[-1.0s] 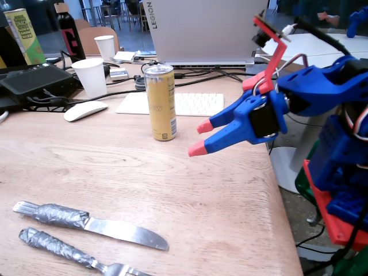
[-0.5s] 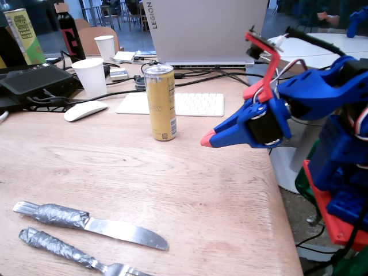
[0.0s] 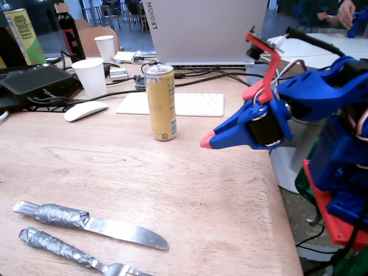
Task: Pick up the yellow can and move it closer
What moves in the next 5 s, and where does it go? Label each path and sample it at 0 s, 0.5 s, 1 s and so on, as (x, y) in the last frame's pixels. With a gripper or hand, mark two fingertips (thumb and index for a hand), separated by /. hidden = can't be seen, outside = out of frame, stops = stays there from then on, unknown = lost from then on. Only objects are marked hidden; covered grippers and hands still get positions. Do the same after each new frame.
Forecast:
yellow can: (161, 102) (161, 102) (161, 102) (161, 102) (161, 102) (161, 102) (161, 102) (159, 103) (158, 103) (156, 103) (152, 92)
blue gripper: (201, 145)/(202, 140) (200, 171)/(206, 142) (202, 158)/(207, 134) (221, 126)/(220, 119) (194, 124)/(198, 109) (166, 112)/(178, 95) (148, 109)/(167, 91) (144, 107)/(161, 90) (140, 106)/(156, 89) (135, 104)/(151, 88) (127, 95)/(142, 79)
human hand: (352, 21)/(350, 29) (351, 15)/(348, 21) (354, 12)/(355, 19) (349, 15)/(351, 20) (342, 24)/(337, 28) outside outside outside outside outside outside

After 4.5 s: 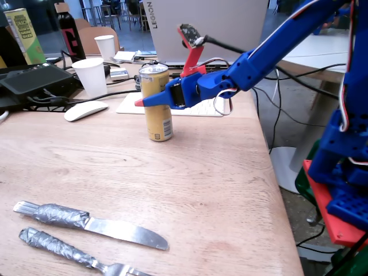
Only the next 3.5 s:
yellow can: (156, 103) (152, 92) (147, 82) (153, 84) (174, 105) (195, 130) (213, 155) (213, 154)
blue gripper: (135, 104)/(151, 88) (127, 95)/(142, 79) (119, 86)/(134, 70) (124, 91)/(137, 73) (148, 118)/(156, 93) (173, 147)/(178, 117) (195, 173)/(199, 139) (195, 172)/(199, 138)
human hand: outside outside outside outside outside (357, 15)/(353, 20) (357, 22)/(354, 28) (354, 12)/(350, 20)

